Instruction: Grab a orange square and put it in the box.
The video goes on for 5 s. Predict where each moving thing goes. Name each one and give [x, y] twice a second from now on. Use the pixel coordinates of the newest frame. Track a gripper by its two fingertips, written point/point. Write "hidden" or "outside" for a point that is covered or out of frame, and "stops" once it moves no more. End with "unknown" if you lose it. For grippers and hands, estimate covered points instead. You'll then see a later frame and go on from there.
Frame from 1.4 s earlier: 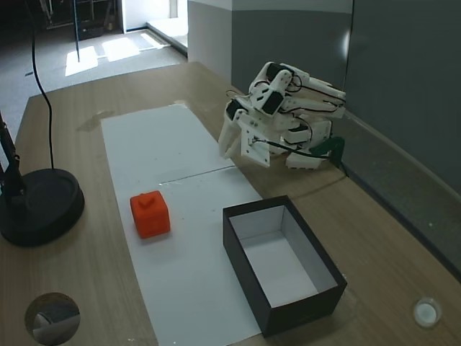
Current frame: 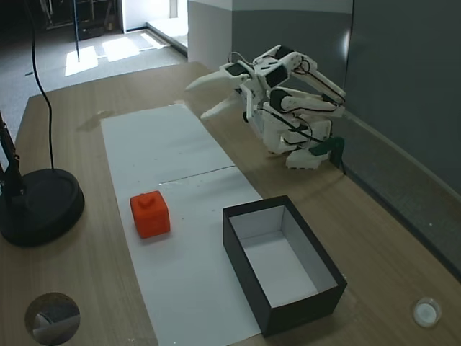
orange cube: [150, 214] [150, 214] [150, 214] [150, 214] [150, 214] [149, 213] [145, 215] [150, 218] [158, 222] [167, 183] [233, 161]
white robot gripper: [186, 89]/[201, 118] [186, 127]/[213, 141] [129, 172]/[168, 169] [133, 197]/[171, 186] [140, 210]/[171, 197] [153, 204]/[165, 198] [137, 210]/[166, 198] [137, 217]/[167, 203] [143, 225]/[168, 210] [154, 185]/[176, 169] [229, 160]/[236, 144]

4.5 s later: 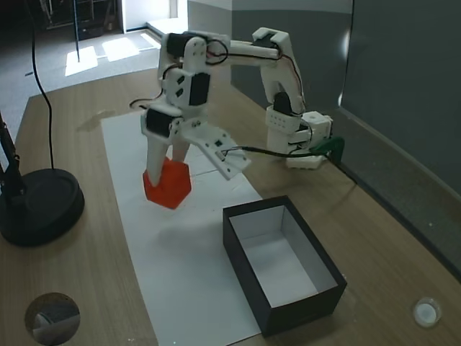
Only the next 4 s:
orange cube: [167, 183] [233, 161] [272, 184] [284, 215] [266, 240] stops
white robot gripper: [154, 185]/[176, 169] [229, 160]/[236, 144] [272, 188]/[270, 167] [293, 207]/[287, 181] [281, 179]/[277, 157] [270, 106]/[267, 96] [259, 33]/[258, 35] [220, 53]/[220, 58] [203, 116]/[205, 121]

